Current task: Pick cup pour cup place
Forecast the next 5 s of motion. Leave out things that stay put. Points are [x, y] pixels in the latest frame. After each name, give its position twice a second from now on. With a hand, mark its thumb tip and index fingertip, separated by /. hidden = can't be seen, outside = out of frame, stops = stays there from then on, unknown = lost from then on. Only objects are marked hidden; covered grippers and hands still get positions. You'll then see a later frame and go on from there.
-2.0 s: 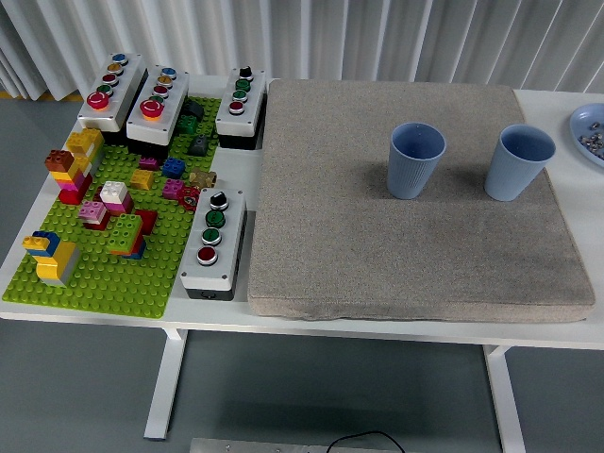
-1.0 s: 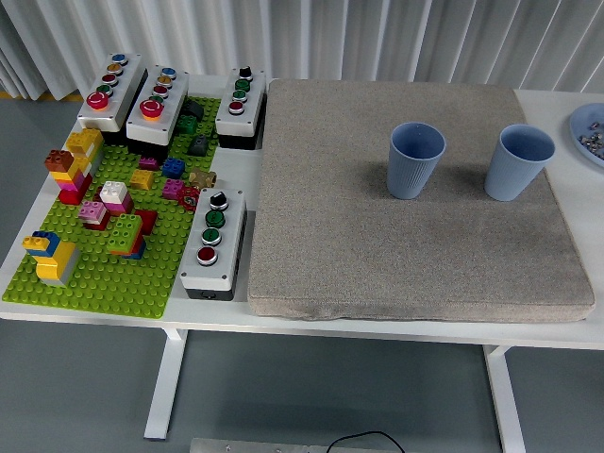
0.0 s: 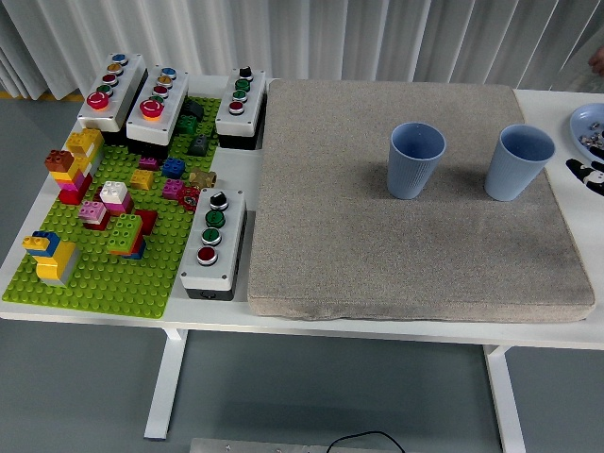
right robot hand: [568, 161]/[600, 130] [550, 176]/[587, 140] [539, 185]/[575, 149] [531, 190]/[567, 153] [529, 189]/[569, 151] [525, 187]/[563, 150] [512, 185]/[553, 149] [509, 183]/[550, 149] [506, 178]/[548, 145] [508, 175]/[549, 141] [508, 174]/[549, 141]

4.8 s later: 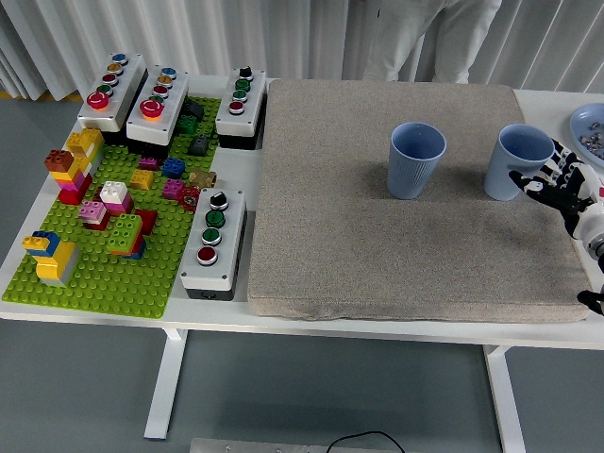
smooth blue cup: [516, 161] [516, 161] [516, 161] [516, 161] [516, 161] [516, 161] [516, 161] [516, 161] [516, 161] [511, 149] [508, 130]
right robot hand: [511, 174]/[551, 140] [505, 174]/[546, 143] [506, 170]/[547, 139] [506, 167]/[547, 137] [504, 165]/[544, 141] [499, 169]/[538, 147] [498, 163]/[538, 145] [497, 162]/[537, 144] [496, 163]/[537, 144] [490, 154]/[532, 131] [485, 140]/[529, 112]

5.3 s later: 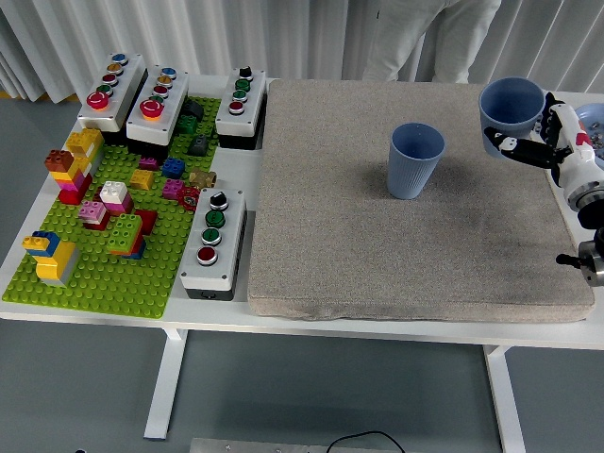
smooth blue cup: [510, 116] [489, 114] [479, 103] [456, 105] [460, 99] [465, 96] [464, 97] [460, 98] stops
right robot hand: [485, 130]/[530, 96] [466, 131]/[509, 90] [457, 127]/[494, 77] [436, 133]/[466, 75] [440, 130]/[460, 65] [446, 128]/[463, 62] [447, 129]/[462, 63] [444, 131]/[456, 65] [445, 131]/[454, 65] [446, 132]/[450, 66] [448, 132]/[449, 66]

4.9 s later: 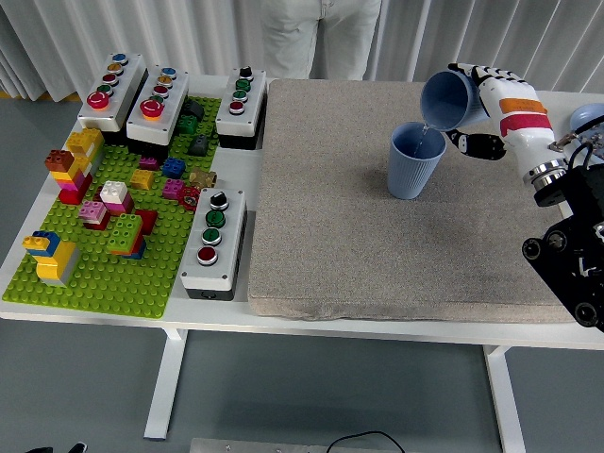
smooth blue cup: [456, 100] [457, 102] [453, 107] [453, 106] [455, 101] [455, 103] [456, 103] [461, 101] [475, 98] [503, 122] [503, 136]
right robot hand: [447, 132]/[449, 66] [449, 133]/[448, 68] [447, 138]/[444, 73] [448, 137]/[442, 73] [451, 132]/[443, 68] [453, 132]/[441, 70] [455, 132]/[441, 71] [459, 130]/[448, 68] [462, 126]/[472, 64] [483, 134]/[522, 96] [488, 139]/[532, 122]

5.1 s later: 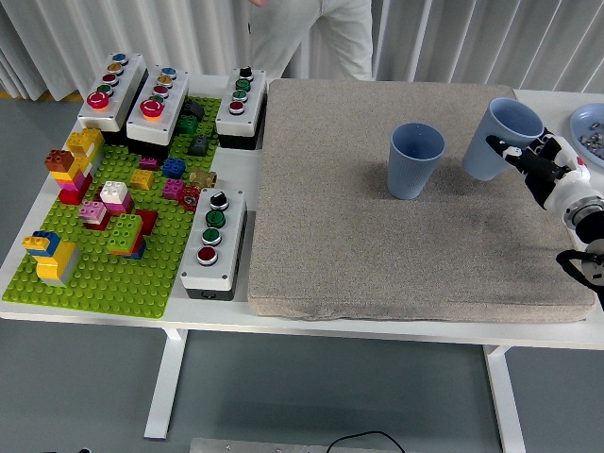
smooth blue cup: [501, 138] [512, 145] [498, 154] [496, 159] [493, 162] stops
right robot hand: [488, 139]/[531, 126] [495, 147]/[540, 131] [481, 157]/[525, 140] [479, 163]/[523, 144] [475, 169]/[519, 147] [473, 176]/[517, 151] [473, 181]/[518, 152] [476, 182]/[522, 150] [485, 196]/[521, 156] [514, 190]/[545, 145] [545, 150]/[577, 108]

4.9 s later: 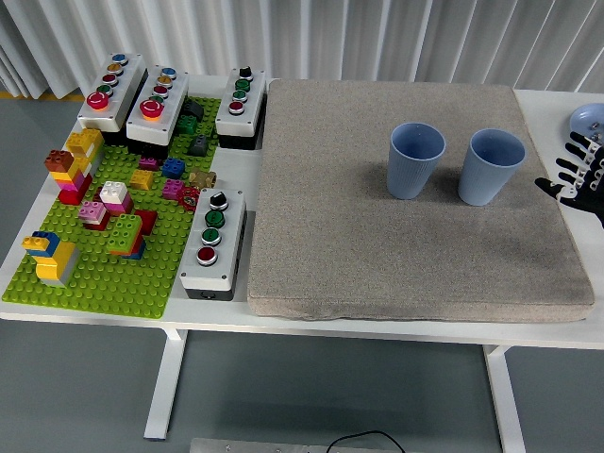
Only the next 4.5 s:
right robot hand: [536, 181]/[571, 134] [582, 26]/[602, 2] outside outside outside outside outside outside outside outside

